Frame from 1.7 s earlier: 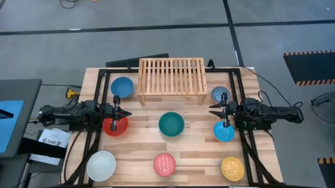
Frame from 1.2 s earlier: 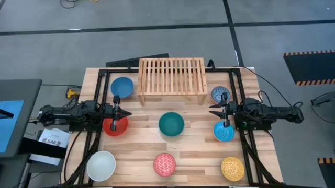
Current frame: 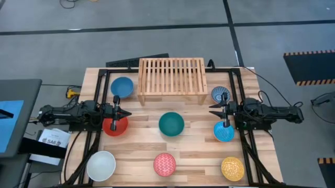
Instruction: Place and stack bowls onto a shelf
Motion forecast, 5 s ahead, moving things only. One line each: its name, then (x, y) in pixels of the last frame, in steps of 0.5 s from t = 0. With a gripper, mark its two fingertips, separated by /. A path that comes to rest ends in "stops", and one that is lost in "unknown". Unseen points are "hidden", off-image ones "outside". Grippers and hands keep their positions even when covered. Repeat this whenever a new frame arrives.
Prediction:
robot's left gripper: (132, 115)/(132, 115) (132, 115)/(132, 115) (132, 115)/(132, 115) (132, 114)/(132, 114) (118, 96)/(118, 96) (138, 105)/(136, 110) (124, 127)/(127, 132) (120, 132)/(125, 138) (123, 129)/(127, 135) (120, 131)/(124, 136) (122, 134)/(122, 134)

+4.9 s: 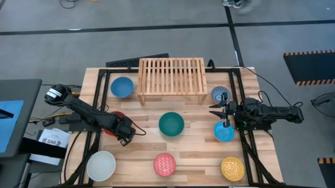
plain red bowl: (115, 124) (115, 124) (119, 105) (129, 72) (137, 71) (145, 71) (146, 70) stops
robot's left gripper: (121, 133)/(122, 135) (123, 135)/(123, 135) (118, 121)/(118, 121) (136, 88)/(136, 88) (147, 85)/(147, 85) (145, 85)/(145, 85) (146, 84)/(146, 84) (150, 81)/(150, 84) (150, 77)/(151, 82) (152, 71)/(154, 76) (134, 81)/(136, 86)

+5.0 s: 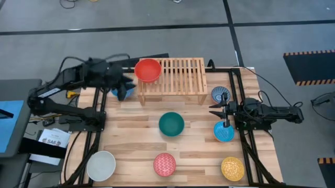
green bowl: (171, 124) (171, 124) (170, 124) (171, 124) (172, 123) (172, 123) (172, 123) (172, 123) (173, 123) (172, 122) (160, 84)
robot's left gripper: (134, 81)/(136, 86) (143, 120)/(145, 124) (159, 129)/(163, 131) (161, 128)/(165, 129) (159, 122)/(164, 123) (158, 124)/(163, 124) (157, 123)/(162, 124) (158, 122)/(162, 123) (163, 126)/(167, 127) (165, 123)/(165, 123) (153, 80)/(153, 80)

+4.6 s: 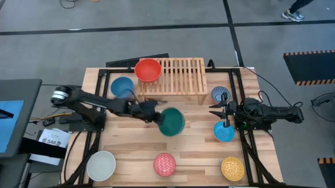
green bowl: (171, 122) (158, 75) (149, 64) (148, 66) (147, 68) (148, 69) stops
robot's left gripper: (165, 117)/(165, 117) (149, 68)/(149, 68) (141, 59)/(141, 59) (136, 61)/(136, 61) (138, 64)/(138, 64) (142, 64)/(142, 64) (139, 64)/(141, 65) (139, 57)/(143, 58) (137, 54)/(140, 56) (144, 72)/(144, 76) (146, 75)/(146, 79)

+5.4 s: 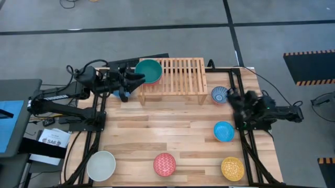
robot's left gripper: (145, 76)/(145, 80) (139, 77)/(139, 81) (129, 71)/(128, 76) (136, 73)/(136, 78) stops
robot's right gripper: (230, 98)/(228, 94) (225, 84)/(224, 80) (212, 74)/(212, 70) (204, 69)/(207, 67) (204, 68)/(207, 67) (208, 72)/(211, 72) (228, 91)/(232, 92) (226, 95)/(230, 97) (224, 99)/(226, 101) (223, 104)/(226, 106) (221, 102)/(223, 104)

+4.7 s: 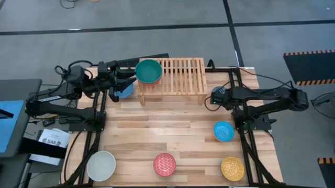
blue and white striped bowl: (221, 95) (220, 95) (221, 90) (223, 80) (215, 67) (196, 68) (186, 71) stops
robot's right gripper: (224, 101)/(226, 104) (222, 102)/(224, 105) (223, 102)/(223, 102) (229, 87)/(229, 87) (221, 62)/(222, 62) (196, 66)/(197, 66) (192, 71)/(192, 70) (195, 69)/(196, 69) (196, 64)/(199, 63) (204, 64)/(210, 61) (203, 80)/(203, 73)

